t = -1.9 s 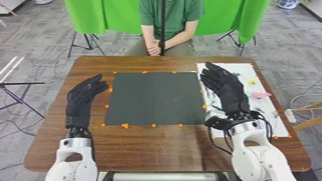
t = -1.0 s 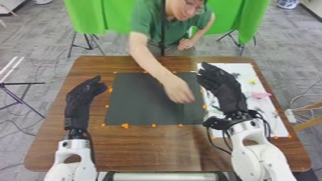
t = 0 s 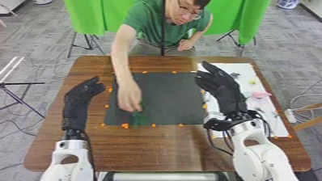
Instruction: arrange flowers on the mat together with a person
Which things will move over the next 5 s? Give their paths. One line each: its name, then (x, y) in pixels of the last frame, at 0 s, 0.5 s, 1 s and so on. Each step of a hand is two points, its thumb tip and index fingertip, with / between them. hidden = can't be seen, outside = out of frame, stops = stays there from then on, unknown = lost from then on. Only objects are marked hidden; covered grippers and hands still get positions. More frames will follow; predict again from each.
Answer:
green leafy stem: (137, 116) (124, 113) (126, 111) stops
three-branched olive sprig: (263, 119) (263, 119) (263, 119) (263, 119) (263, 119) (263, 119) (263, 119) (262, 117) (245, 101) (206, 83) (174, 92)
left black-gloved robot hand: (105, 88)/(98, 77) (106, 90)/(100, 80) (103, 90)/(96, 80) (103, 90)/(96, 79) (101, 89)/(95, 78) (100, 90)/(94, 79) (100, 92)/(94, 80) (101, 93)/(95, 82) (101, 95)/(95, 85) (100, 98)/(94, 87) (99, 101)/(94, 89)
right black-gloved robot hand: (195, 78)/(203, 62) (199, 82)/(206, 65) (198, 84)/(205, 67) (201, 82)/(207, 68) (253, 78)/(260, 70) (263, 94)/(274, 85) (261, 116)/(277, 103) (261, 115)/(274, 104) (245, 102)/(256, 94) (209, 85)/(219, 78) (176, 93)/(185, 84)
human hand on the left: (135, 109)/(141, 110) (129, 104)/(127, 112) (128, 95)/(126, 105) (142, 61)/(141, 66) (157, 53)/(156, 57) (160, 53)/(159, 57) stops
human hand on the right: (181, 43)/(178, 50) (180, 44)/(177, 50) (181, 43)/(178, 50) (175, 47)/(174, 54) (167, 52)/(166, 57) stops

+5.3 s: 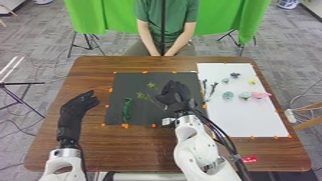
three-branched olive sprig: (154, 97) (152, 103) (150, 111) stops
dark green forked stem: (209, 90) (209, 90) (209, 90) (209, 90) (209, 90) (209, 90) (207, 91) (193, 94) (180, 97) (173, 100) (175, 104)
left black-gloved robot hand: (99, 102)/(93, 90) (101, 101)/(96, 90) (103, 101)/(99, 89) (104, 101)/(99, 90) (105, 101)/(100, 89) (105, 100)/(100, 88) stops
right black-gloved robot hand: (156, 98)/(166, 87) (154, 104)/(162, 93) (150, 111)/(157, 100) (148, 110)/(156, 100) (163, 104)/(172, 92) (190, 97)/(201, 80) (210, 91)/(223, 72) (209, 92)/(219, 75) (207, 93)/(214, 78) (206, 94)/(212, 79) (206, 93)/(214, 77)
human hand on the left: (160, 53)/(159, 57) (160, 53)/(159, 57) (160, 53)/(159, 57) (160, 53)/(159, 57) (154, 49)/(153, 54) (144, 42)/(143, 48) (139, 41)/(138, 48) (155, 61)/(157, 66) (171, 82)/(176, 85) (178, 88)/(183, 90) (171, 72)/(173, 76)
human hand on the right: (165, 54)/(164, 57) (165, 54)/(164, 57) (165, 54)/(164, 57) (165, 54)/(164, 57) (163, 53)/(161, 57) (160, 52)/(157, 56) (157, 52)/(154, 56) (158, 52)/(155, 56) (160, 53)/(157, 56) (161, 53)/(158, 56) (162, 52)/(160, 56)

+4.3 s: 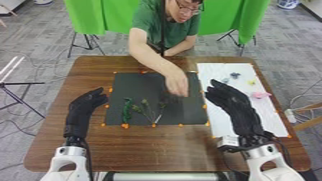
dark green forked stem: (172, 99) (174, 102) (177, 106) (179, 109) (179, 109) (179, 109) (179, 109) (179, 109) (179, 109) hidden hidden
round teal flower: hidden hidden hidden hidden hidden (228, 96) (228, 96) hidden (190, 71) (108, 84) (110, 92)
left black-gloved robot hand: (107, 100)/(103, 88) (107, 98)/(102, 87) (107, 97)/(102, 86) (107, 97)/(102, 86) (107, 97)/(101, 86) (106, 97)/(101, 86) (106, 97)/(101, 86) (102, 97)/(96, 86) (86, 100)/(78, 89) (80, 101)/(67, 87) (82, 99)/(68, 86)
right black-gloved robot hand: (206, 94)/(212, 80) (206, 93)/(213, 78) (207, 93)/(215, 75) (208, 92)/(218, 74) (216, 94)/(224, 79) (224, 95)/(231, 84) (223, 100)/(227, 89) (219, 95)/(221, 84) (187, 72)/(188, 62) (109, 87)/(100, 74) (110, 95)/(102, 82)
human hand on the left: (181, 94)/(187, 96) (174, 78)/(177, 82) (166, 63)/(167, 67) (160, 50)/(160, 56) stops

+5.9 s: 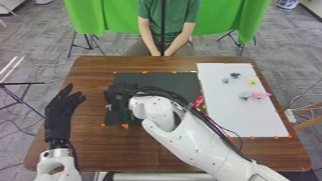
pale mint flower: (245, 96) (245, 96) (245, 96) (245, 96) (245, 96) (245, 96) hidden hidden (126, 89) stops
left black-gloved robot hand: (85, 97)/(71, 84) (85, 98)/(72, 85) (89, 97)/(76, 84) (96, 94)/(86, 81) (104, 91)/(96, 79) (103, 93)/(96, 81) (103, 94)/(96, 82) (103, 95)/(95, 83) (102, 95)/(94, 83) (100, 96)/(93, 83) (100, 97)/(93, 84)
right black-gloved robot hand: (111, 108)/(106, 96) (111, 98)/(102, 82) (130, 90)/(124, 74) (178, 87)/(184, 71) (227, 85)/(245, 69) (237, 84)/(255, 70) (235, 85)/(253, 72) (235, 86)/(253, 73) (236, 86)/(253, 74) (237, 86)/(253, 74) (252, 79)/(263, 66)
human hand on the left: (160, 52)/(160, 56) (160, 52)/(160, 56) (156, 51)/(156, 55) (144, 48)/(145, 53) (132, 45)/(134, 50) (209, 80)/(213, 84) (236, 94)/(240, 98) (182, 90)/(183, 95) (130, 82)/(128, 87) (149, 63)/(148, 68) (160, 52)/(160, 56)
human hand on the right: (164, 52)/(163, 56) (164, 52)/(163, 56) (163, 52)/(162, 56) (162, 53)/(159, 56) (160, 53)/(157, 56) (161, 52)/(158, 56) outside outside (157, 52)/(154, 56) (160, 52)/(157, 56) (163, 52)/(161, 56)

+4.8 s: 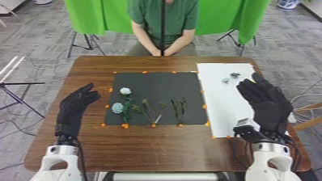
pink flower: hidden (261, 95) (261, 95) (257, 88) (253, 82) (233, 80) (189, 86) (146, 92) (133, 95) (139, 96) (142, 99)
left black-gloved robot hand: (100, 96)/(93, 83) (100, 97)/(93, 85) (100, 98)/(93, 85) (99, 98)/(92, 86) (98, 98)/(91, 86) (97, 99)/(89, 87) (94, 101)/(87, 89) stops
right black-gloved robot hand: (237, 86)/(254, 73) (258, 77)/(265, 64) (257, 79)/(261, 67) (254, 79)/(258, 68) (252, 80)/(255, 68) (234, 82)/(235, 71) (192, 88)/(190, 76) (150, 93)/(145, 81) (138, 96)/(131, 84) (143, 97)/(137, 85) (146, 89)/(143, 77)

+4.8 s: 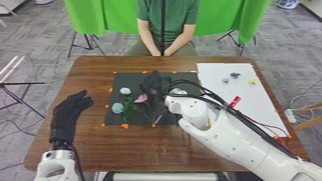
small light blue flower: (225, 80) hidden hidden (225, 80) (223, 80) (219, 80) hidden (157, 105) stops
left black-gloved robot hand: (93, 102)/(86, 90) (93, 102)/(86, 90) (99, 100)/(92, 88) (107, 96)/(101, 84) (108, 93)/(101, 80) (107, 93)/(100, 81) (105, 94)/(99, 82) (105, 94)/(98, 82) (104, 94)/(98, 82) stops
right black-gloved robot hand: (146, 98)/(140, 86) (146, 76)/(147, 64) (213, 48)/(216, 36) (227, 85)/(243, 67) (226, 86)/(241, 69) (226, 86)/(241, 70) (227, 86)/(241, 71) (227, 84)/(239, 69) (231, 76)/(239, 63) (235, 68)/(238, 56) (248, 74)/(250, 62)
human hand on the left: (160, 52)/(160, 56) (159, 51)/(159, 56) (153, 46)/(153, 51) (163, 49)/(165, 55) (205, 69)/(205, 75) (196, 84)/(197, 87) (154, 79)/(156, 84) (145, 57)/(142, 66) (151, 55)/(150, 62) (158, 53)/(157, 58) (160, 52)/(160, 56)
human hand on the right: (164, 52)/(162, 56) (164, 52)/(162, 56) (162, 52)/(160, 56) (159, 52)/(156, 56) outside (159, 52)/(156, 56) (158, 52)/(154, 56) (158, 52)/(155, 56) (161, 52)/(158, 56) (163, 52)/(161, 56) (164, 52)/(163, 56)

